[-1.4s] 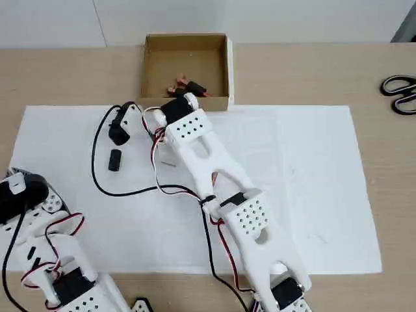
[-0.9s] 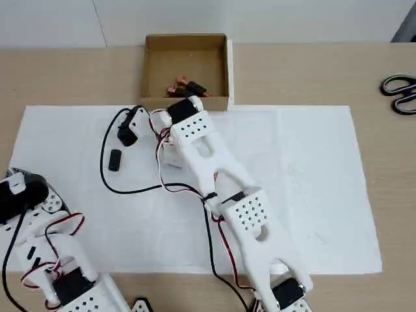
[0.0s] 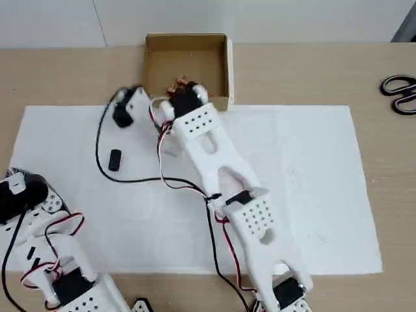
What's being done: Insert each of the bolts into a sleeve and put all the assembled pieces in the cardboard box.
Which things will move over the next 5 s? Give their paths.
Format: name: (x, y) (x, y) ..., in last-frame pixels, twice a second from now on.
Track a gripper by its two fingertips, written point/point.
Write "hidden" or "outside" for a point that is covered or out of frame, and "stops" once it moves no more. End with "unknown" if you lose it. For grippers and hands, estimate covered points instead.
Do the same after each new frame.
right gripper: (183, 151)/(190, 142) (207, 154)/(216, 148) (232, 157)/(242, 153) (252, 160)/(263, 157) (248, 160)/(260, 157) (248, 163)/(266, 158) (246, 151)/(272, 147) (245, 150)/(273, 146) (247, 153)/(273, 148) (248, 154)/(274, 150) (251, 157)/(266, 154)

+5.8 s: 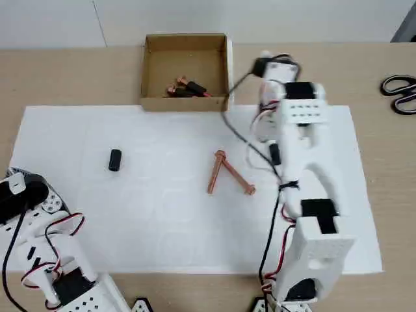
black sleeve: (275, 154) (275, 155) (275, 157) (274, 157) (273, 156) (271, 156) (268, 151) hidden hidden hidden (313, 126)
left gripper: (8, 170)/(12, 168) (8, 170)/(12, 168) (8, 170)/(12, 168) (8, 170)/(12, 168) (8, 170)/(12, 168) (8, 170)/(12, 168) (9, 170)/(12, 168) (38, 162)/(42, 161) (70, 154)/(75, 154) (75, 145)/(80, 145) (75, 133)/(80, 133)
right gripper: (269, 151)/(281, 150) (269, 154)/(281, 152) (270, 156)/(281, 154) (269, 156)/(280, 155) (267, 156)/(278, 154) (266, 155)/(277, 153) (262, 149)/(275, 147) (272, 146)/(285, 144) (279, 147)/(293, 143) (285, 137)/(303, 132) (301, 120)/(322, 117)

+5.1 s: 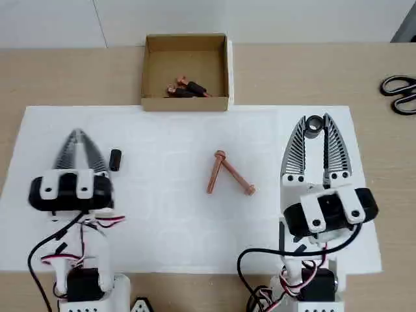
black sleeve: (313, 126) (283, 145) (273, 158) (297, 157) (315, 157) (318, 157) (318, 157) (318, 157) (303, 155) (275, 151) (271, 140)
copper bolt: (216, 172) (216, 172) (216, 172) (216, 172) (216, 172) (216, 172) (216, 172) (216, 172) (215, 154) (216, 122) (215, 63)
left gripper: (75, 130)/(80, 130) (80, 115)/(86, 114) (108, 113)/(114, 113) (188, 136)/(196, 138) (212, 155)/(229, 159) (210, 158)/(232, 163) (209, 160)/(228, 164) (211, 162)/(223, 165) (213, 144)/(222, 146) (213, 111)/(222, 113) (208, 60)/(224, 63)
right gripper: (304, 117)/(326, 114) (273, 137)/(292, 134) (264, 152)/(281, 148) (289, 152)/(307, 151) (308, 152)/(325, 153) (310, 153)/(327, 153) (310, 153)/(327, 153) (310, 153)/(327, 153) (295, 149)/(312, 148) (266, 142)/(283, 138) (261, 132)/(279, 127)

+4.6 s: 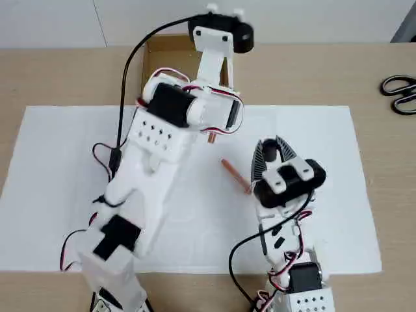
black sleeve: (270, 150) (271, 138) (246, 144) (243, 146) (242, 144) (231, 147) hidden hidden (242, 147) stops
copper bolt: (216, 115) (215, 49) (176, 59) (171, 95) (212, 111) (234, 120) (230, 120) (226, 120) (228, 128) (228, 130) (224, 130)
left gripper: (213, 104)/(222, 107) (207, 49)/(224, 52) (166, 60)/(187, 64) (161, 98)/(184, 99) (203, 111)/(223, 115) (224, 117)/(245, 122) (221, 117)/(241, 121) (218, 118)/(237, 121) (219, 125)/(238, 126) (216, 126)/(236, 128) (212, 126)/(233, 128)
right gripper: (260, 140)/(277, 136) (261, 129)/(280, 125) (236, 136)/(254, 129) (232, 139)/(249, 132) (231, 138)/(249, 130) (220, 143)/(238, 134) (220, 142)/(237, 134) (220, 140)/(237, 133) (230, 140)/(246, 133) stops

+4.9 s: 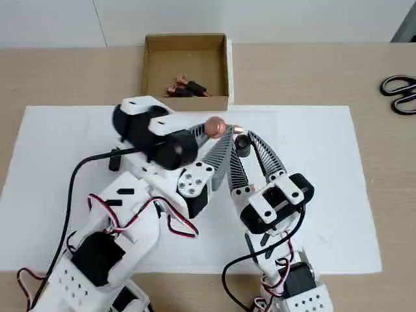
black sleeve: (242, 146) (243, 146) (243, 146) hidden hidden hidden hidden (242, 155) stops
copper bolt: (222, 128) (229, 136) (232, 138) (236, 136) (239, 138) (240, 140) (241, 141) (242, 141) (238, 136) (233, 128) (234, 131)
left gripper: (211, 124)/(231, 126) (217, 131)/(240, 136) (222, 134)/(243, 140) (228, 133)/(246, 138) (230, 131)/(254, 141) (230, 131)/(260, 146) (231, 132)/(264, 149) (231, 132)/(267, 153) (227, 130)/(261, 151) (218, 123)/(250, 143) (200, 119)/(232, 137)
right gripper: (232, 139)/(249, 131) (232, 139)/(249, 131) (232, 139)/(249, 131) (232, 139)/(249, 131) (233, 139)/(250, 131) (233, 141)/(249, 134) (232, 146)/(249, 139) (232, 150)/(248, 144) (230, 150)/(246, 145) (230, 148)/(246, 141) (231, 145)/(247, 138)

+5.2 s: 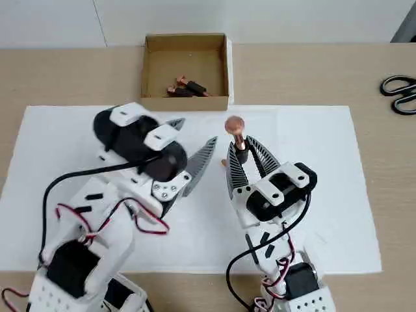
black sleeve: (241, 153) (242, 149) (242, 151) (242, 154) (252, 160) hidden hidden hidden hidden hidden hidden
copper bolt: (237, 132) (244, 133) (243, 144) (243, 147) (252, 153) hidden hidden hidden hidden hidden hidden
left gripper: (185, 118)/(217, 136) (167, 123)/(201, 140) (133, 118)/(166, 128) (125, 119)/(158, 126) (95, 123)/(127, 131) (96, 124)/(127, 131) (98, 126)/(128, 131) (98, 126)/(128, 131) (98, 126)/(128, 131) (88, 127)/(118, 132) (78, 129)/(107, 133)
right gripper: (231, 142)/(248, 136) (233, 139)/(254, 135) (233, 141)/(252, 135) (232, 144)/(250, 138) (237, 142)/(254, 136) (219, 102)/(233, 97) (201, 63)/(213, 58) (186, 65)/(197, 60) (181, 67)/(197, 58) (184, 54)/(205, 44) (187, 42)/(212, 30)

